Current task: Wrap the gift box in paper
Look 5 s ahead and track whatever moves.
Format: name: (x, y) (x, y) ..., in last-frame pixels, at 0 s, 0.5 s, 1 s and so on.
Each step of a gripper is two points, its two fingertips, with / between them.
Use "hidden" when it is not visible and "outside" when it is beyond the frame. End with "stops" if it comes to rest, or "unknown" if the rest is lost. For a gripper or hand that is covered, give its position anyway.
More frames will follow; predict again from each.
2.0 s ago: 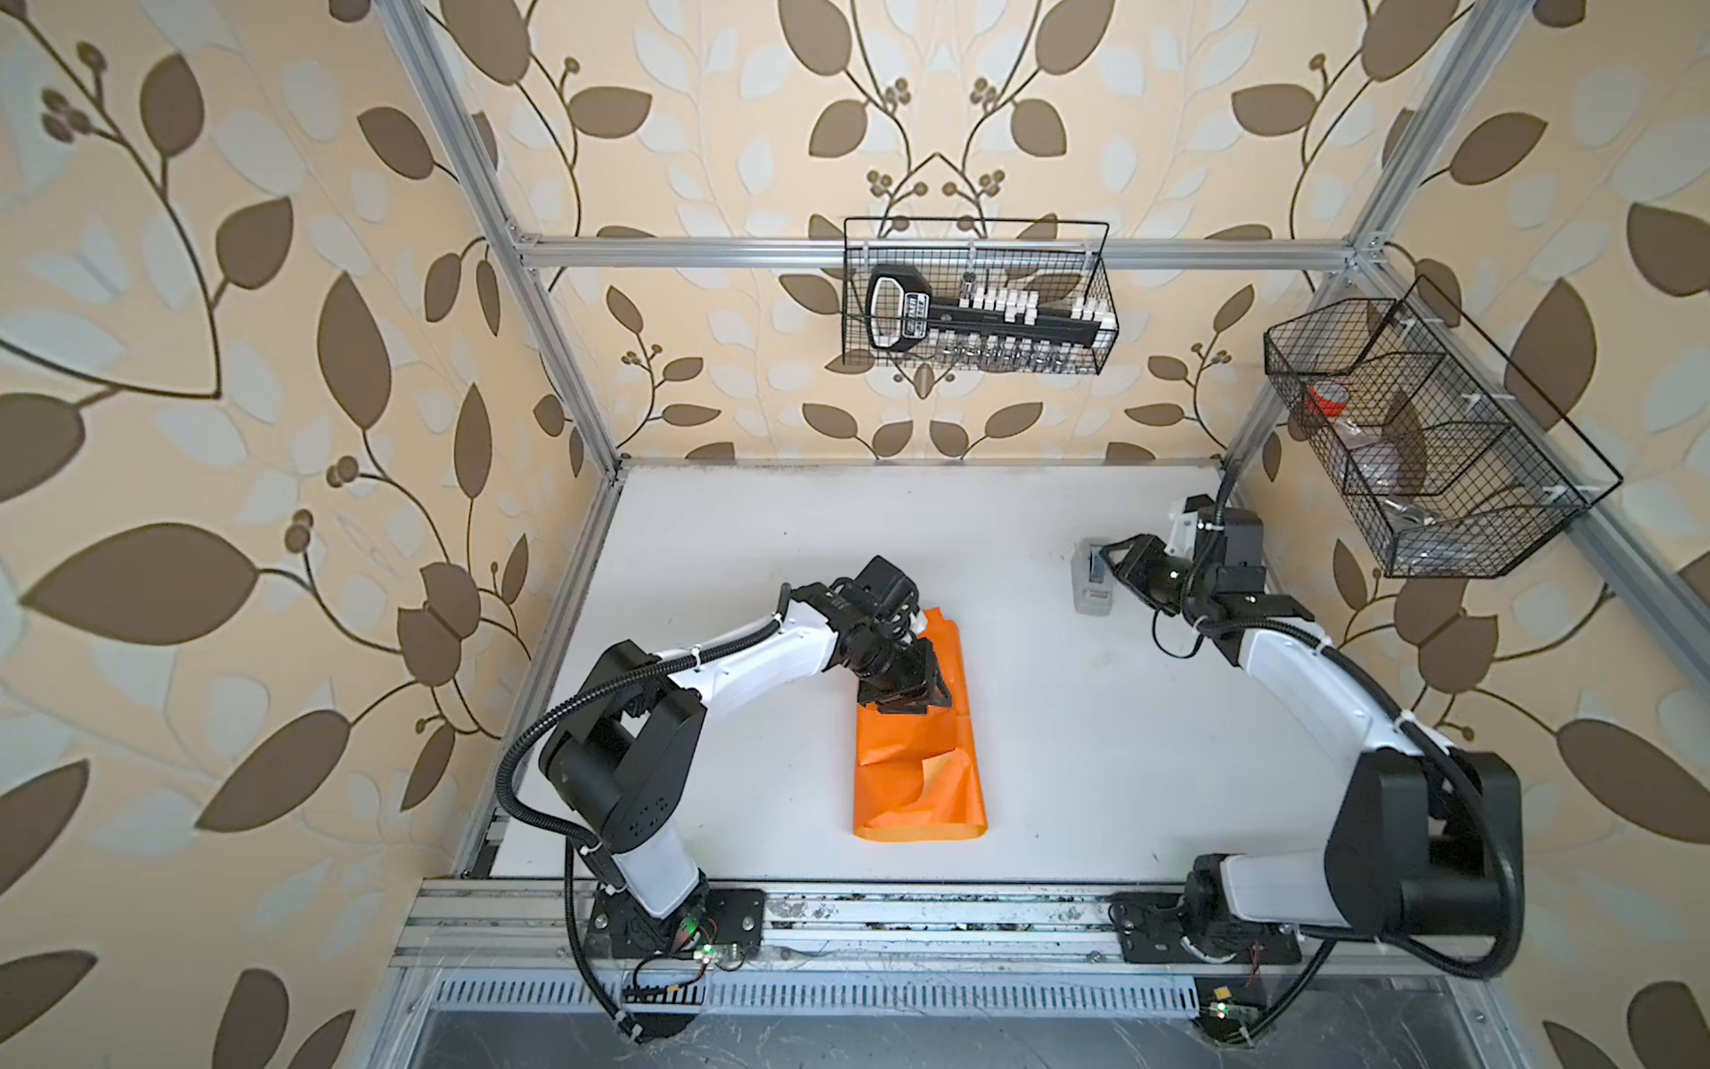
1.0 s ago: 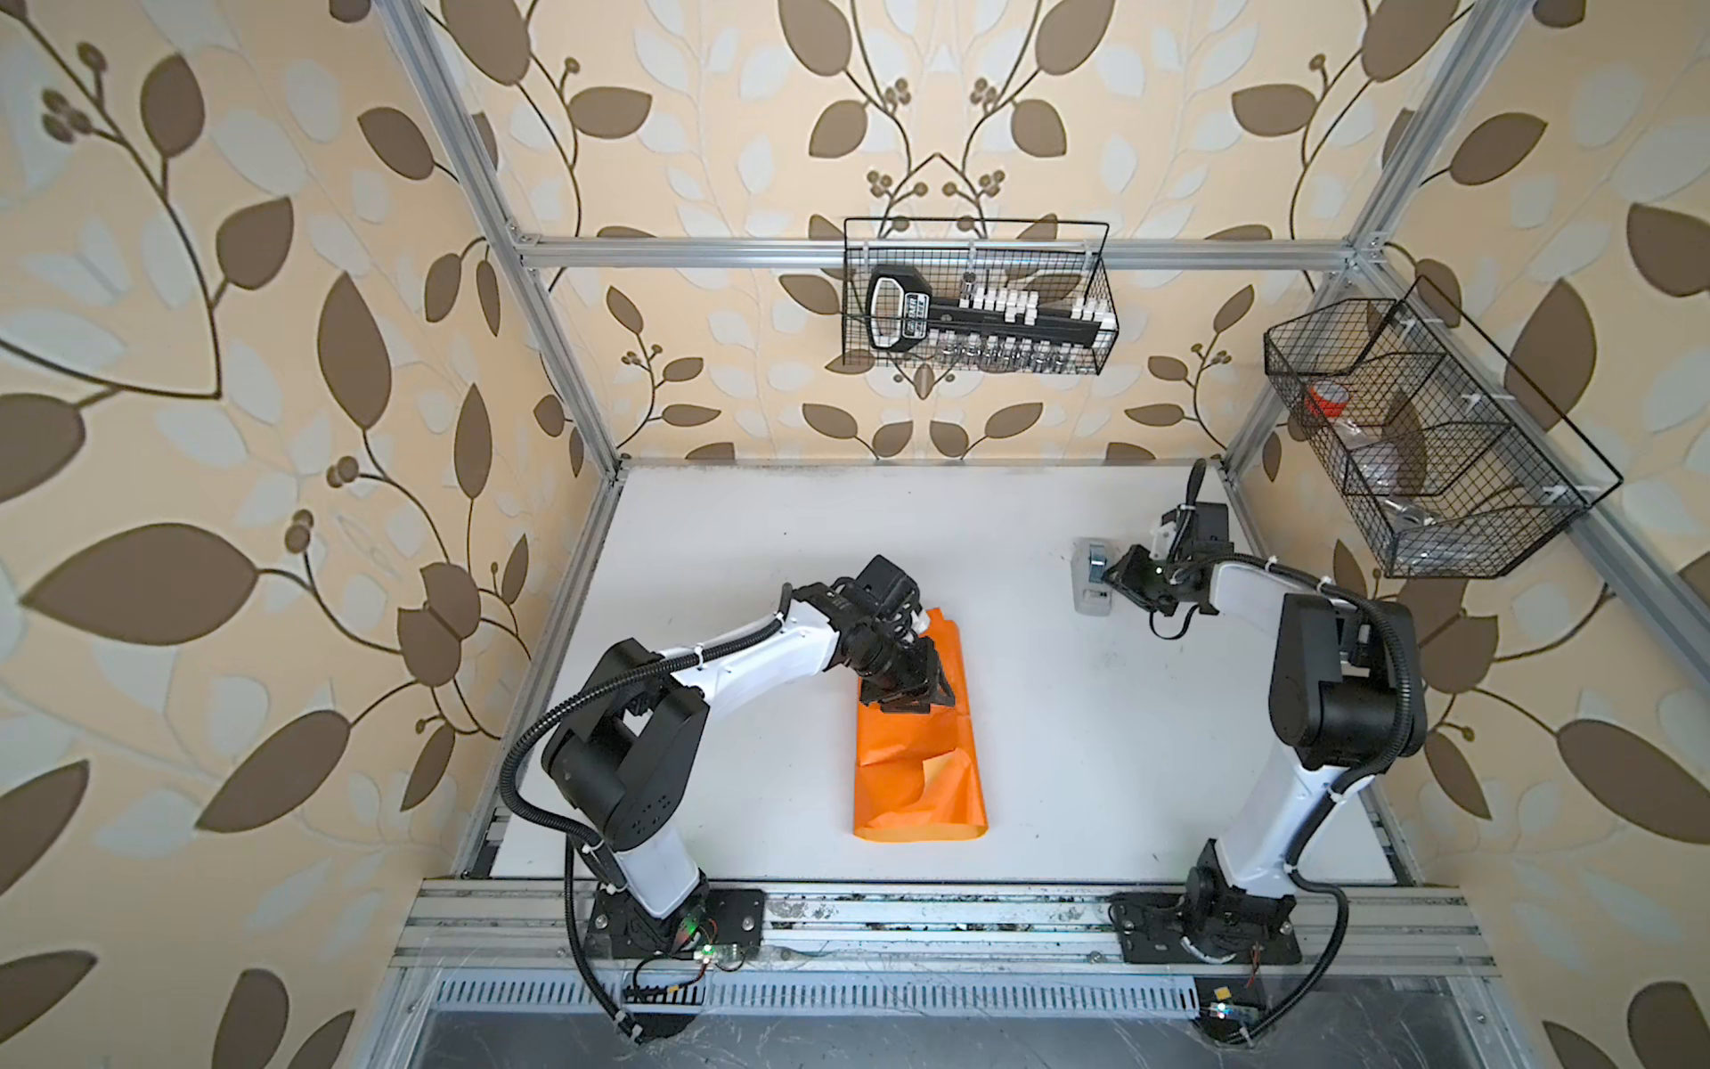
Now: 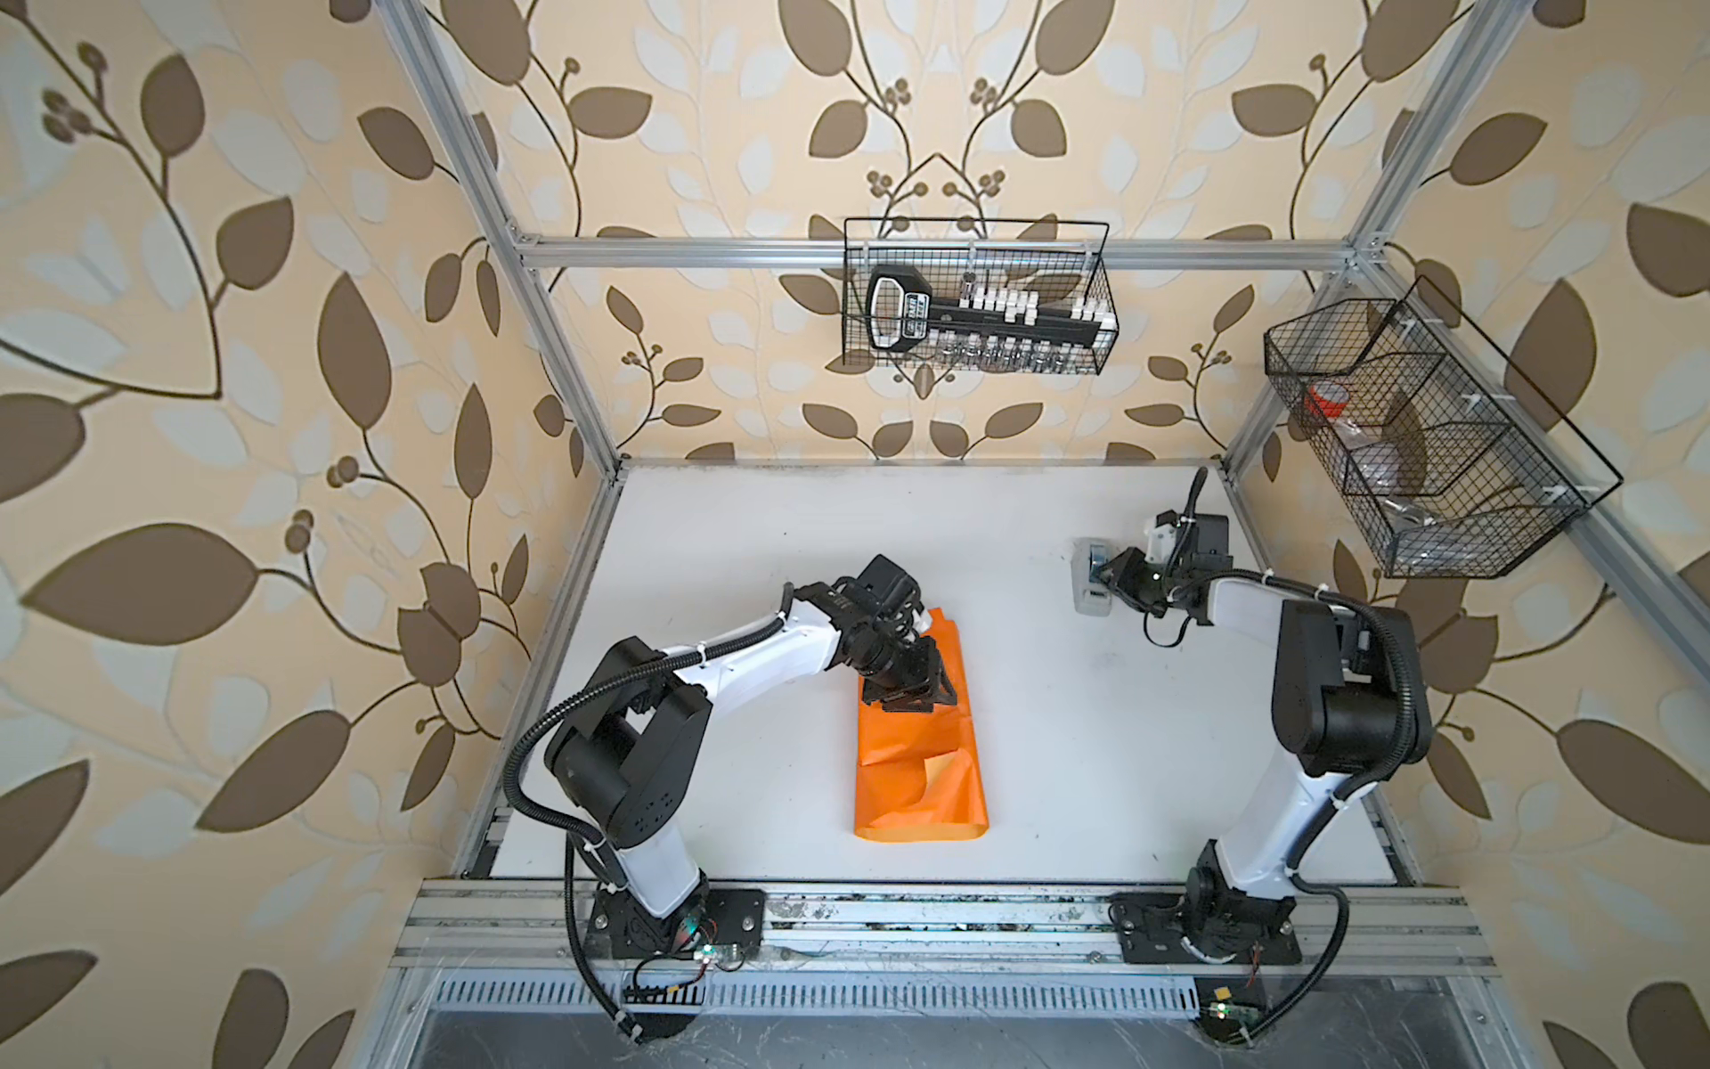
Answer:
piece of clear tape: (1093, 596) (1093, 596) (1093, 596) (1093, 596) (1093, 600) (1092, 610) (1092, 628) (1073, 655) (1033, 678) (991, 672) (973, 679)
right gripper: (1093, 569)/(1101, 580) (1093, 571)/(1101, 583) (1093, 574)/(1101, 587) (1091, 569)/(1101, 585) (1092, 583)/(1101, 594) (1090, 605)/(1098, 610) (1088, 619)/(1096, 625) (1066, 632)/(1075, 643) (1024, 643)/(1032, 662) (992, 632)/(996, 658) (975, 643)/(976, 663)

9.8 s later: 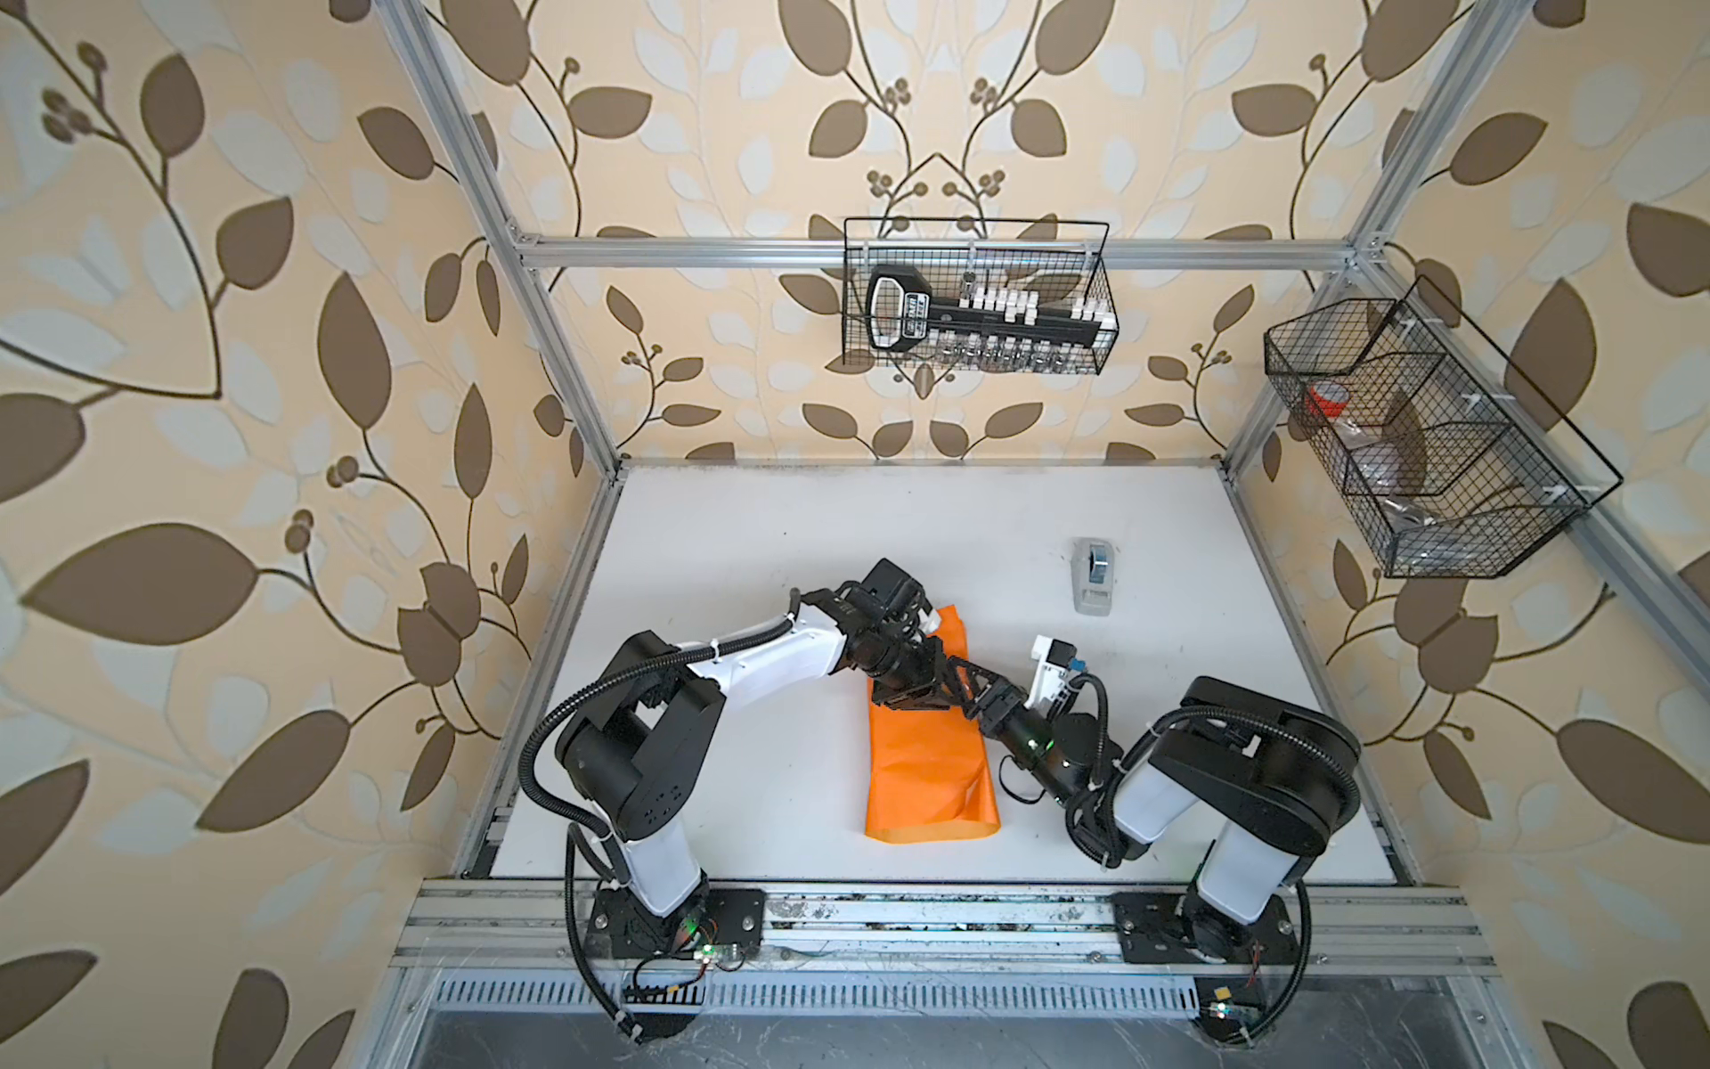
right gripper: (949, 655)/(951, 668) (949, 655)/(951, 668) (950, 653)/(951, 668) (953, 655)/(953, 670) (960, 662)/(960, 676) (966, 664)/(967, 680) (968, 662)/(972, 682) (970, 660)/(977, 684) (971, 664)/(980, 687) stops

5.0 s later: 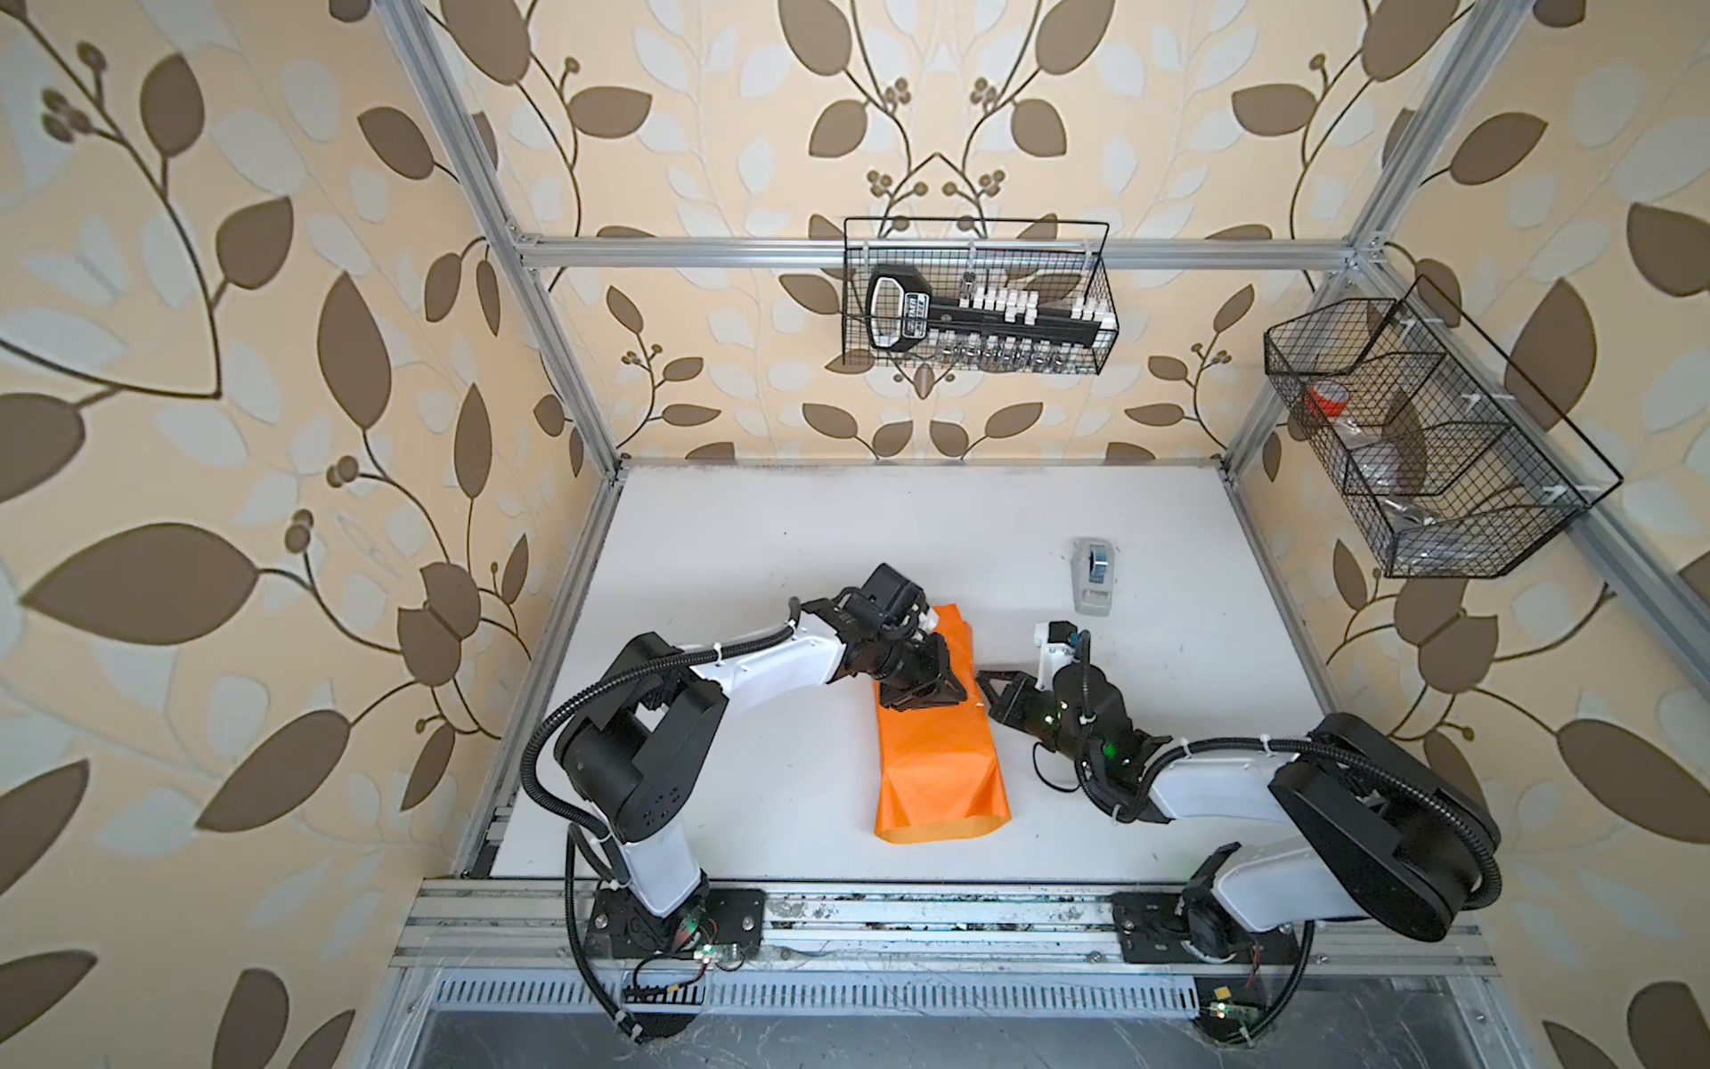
left gripper: (954, 706)/(967, 695) (954, 704)/(967, 694) (954, 703)/(967, 692) (961, 688)/(979, 677) (937, 678)/(960, 664) (906, 685)/(926, 671) (927, 664)/(947, 655) (937, 679)/(956, 668) (932, 685)/(951, 673) (890, 715)/(909, 698) (884, 700)/(906, 687)
right gripper: (975, 673)/(986, 695) (969, 663)/(978, 687) (962, 652)/(970, 679) (977, 652)/(985, 681) (990, 661)/(1012, 694) (982, 673)/(1008, 702) (970, 646)/(996, 673) (949, 629)/(973, 651) (946, 628)/(972, 648) (957, 695)/(995, 723) (936, 702)/(975, 731)

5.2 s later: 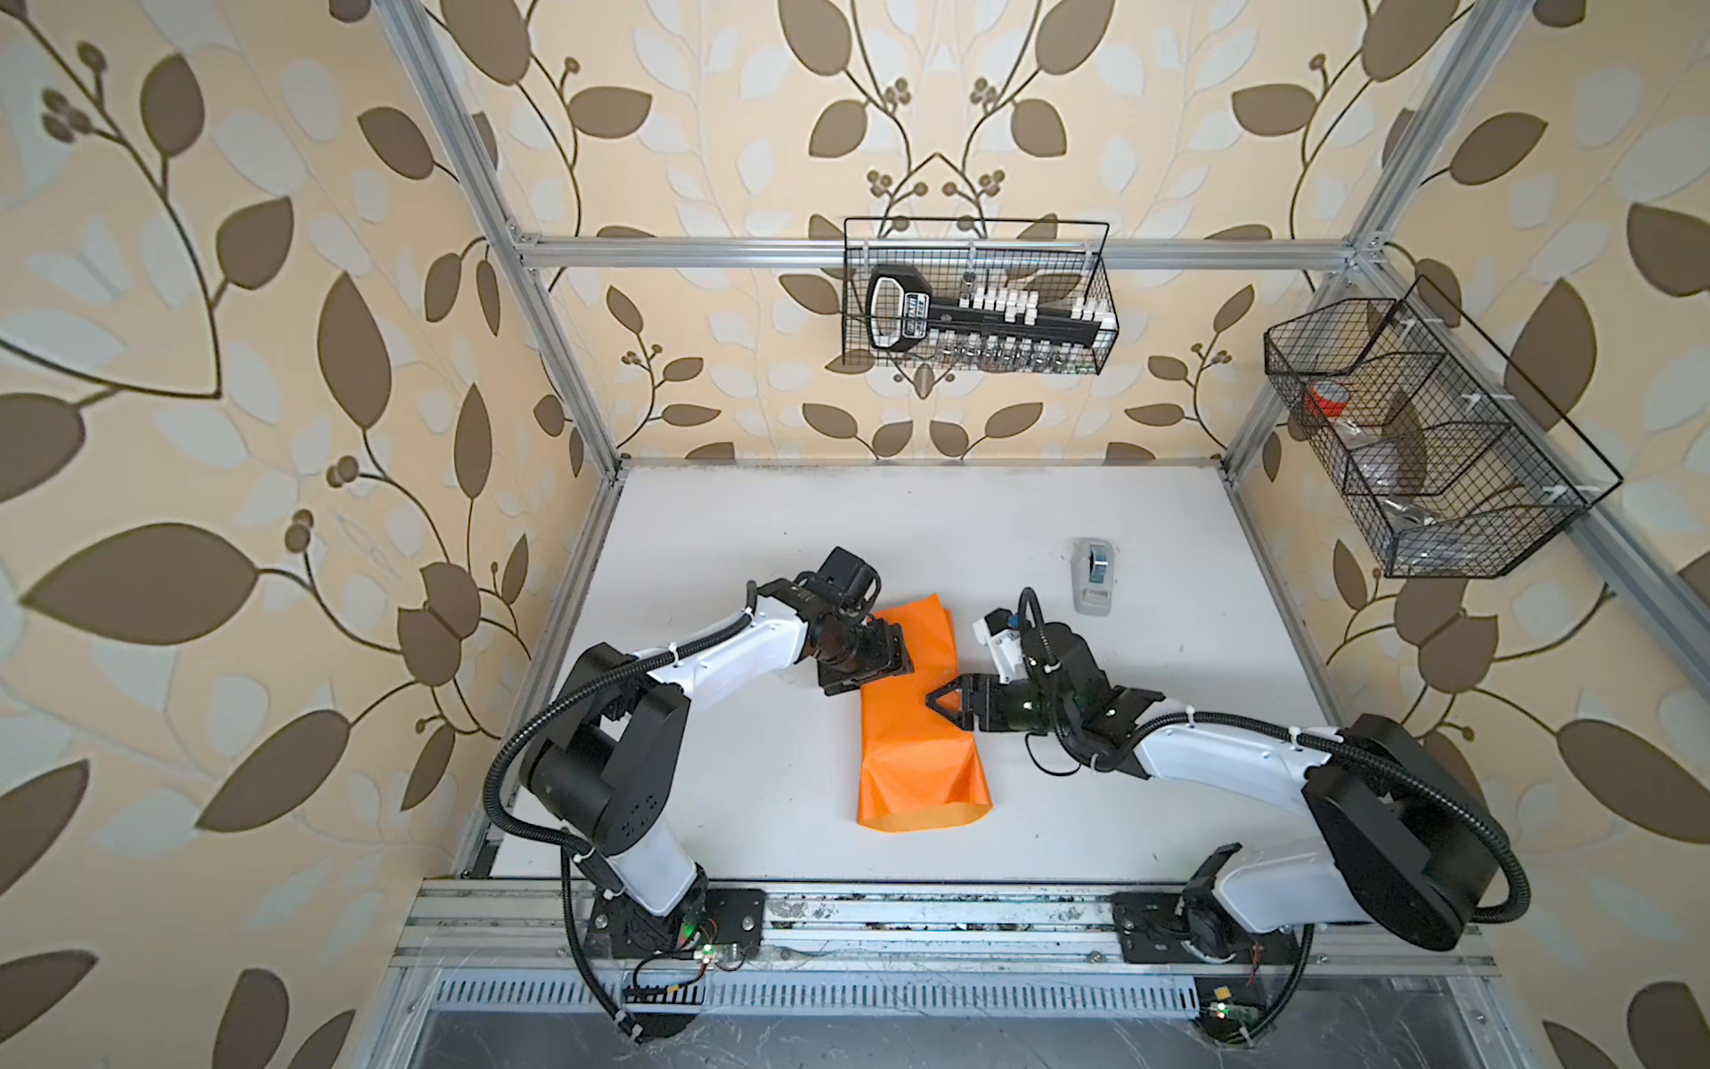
left gripper: (890, 679)/(914, 665) (863, 714)/(884, 698) (863, 751)/(883, 736) (864, 780)/(883, 766) (874, 771)/(895, 758) (878, 772)/(899, 758) (879, 775)/(900, 759) (881, 775)/(905, 758) (882, 773)/(909, 754) (886, 763)/(915, 742) (889, 754)/(920, 730)
right gripper: (924, 698)/(962, 724) (940, 724)/(981, 756) (948, 739)/(982, 768) (953, 751)/(983, 777) (947, 746)/(974, 771) (940, 743)/(970, 767) (935, 740)/(967, 764) (931, 736)/(964, 760) (927, 730)/(961, 755) (926, 721)/(959, 747) (925, 711)/(957, 740)

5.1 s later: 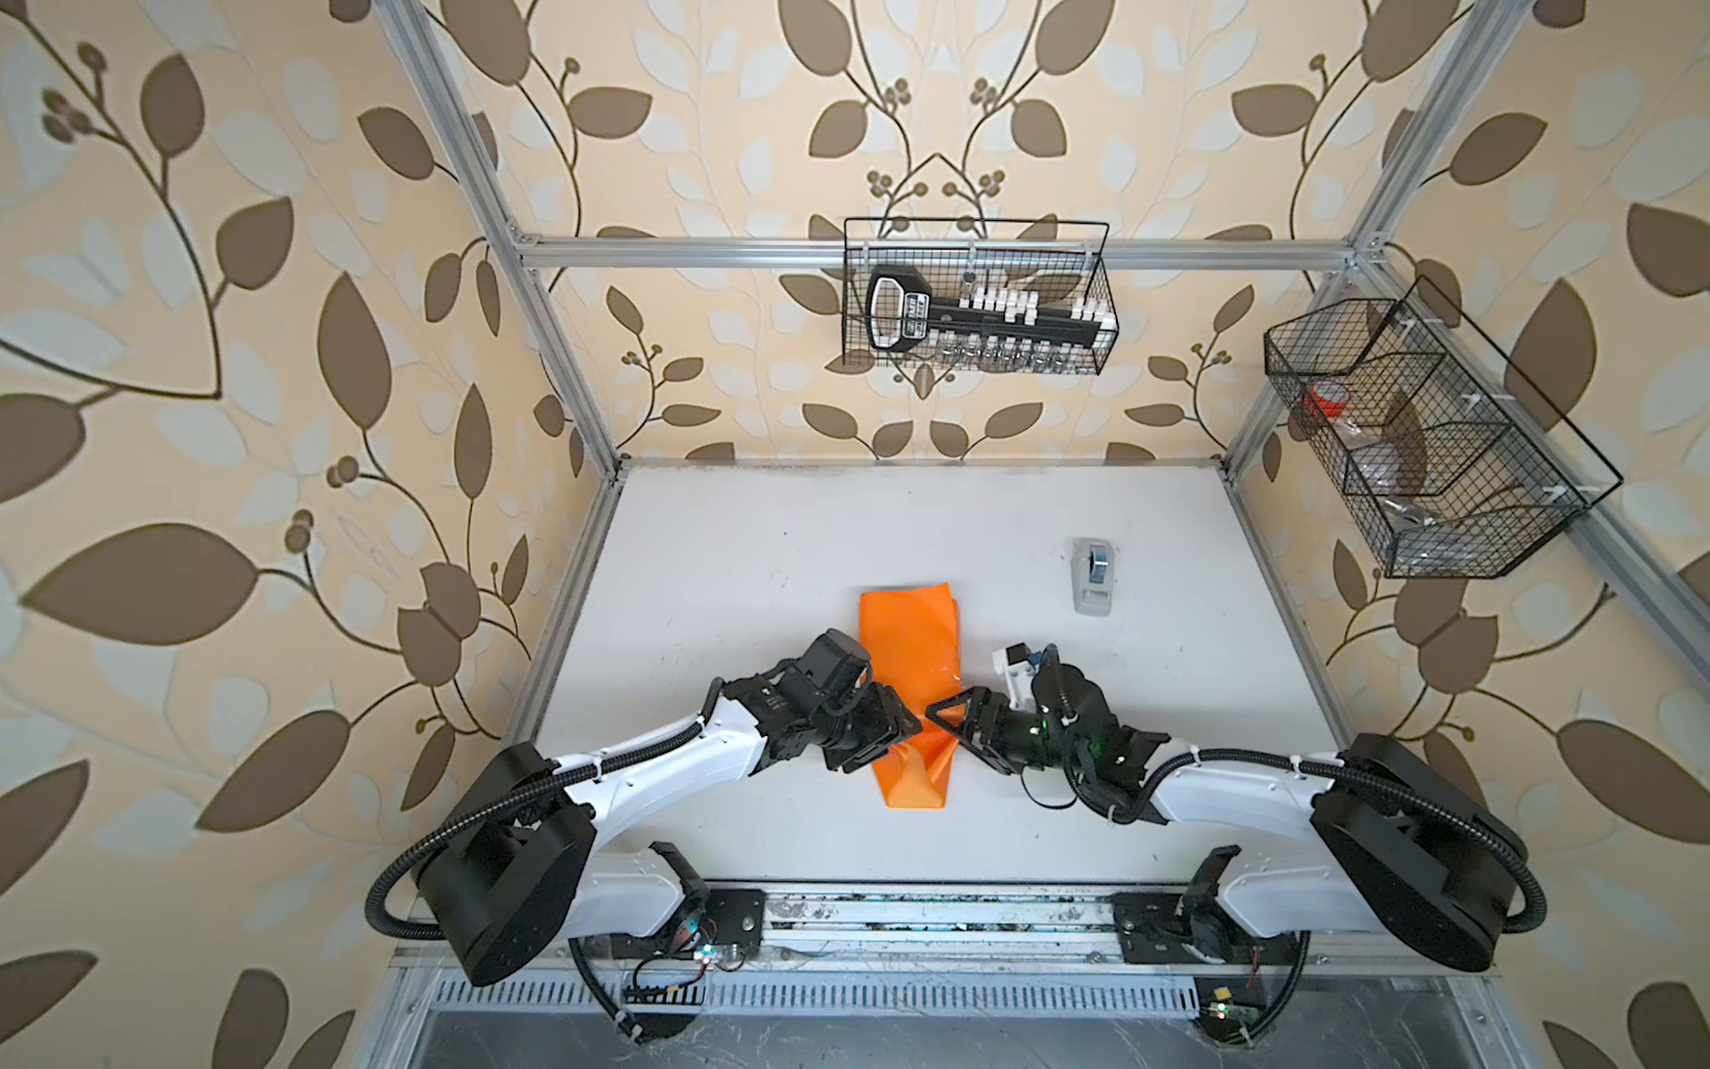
left gripper: (890, 751)/(922, 727) (889, 754)/(919, 731) (888, 758)/(915, 736) (877, 763)/(907, 743) (864, 770)/(895, 753) (862, 777)/(883, 764) (879, 776)/(898, 762) (891, 777)/(910, 763) (899, 778)/(917, 764) (904, 775)/(931, 761) (908, 768)/(943, 749)
right gripper: (924, 708)/(957, 738) (928, 717)/(958, 745) (931, 726)/(959, 753) (936, 730)/(959, 756) (943, 727)/(961, 753) (948, 721)/(965, 744) (944, 727)/(967, 749) (959, 737)/(976, 760) (965, 739)/(979, 764) (953, 733)/(974, 758) (939, 722)/(970, 748)

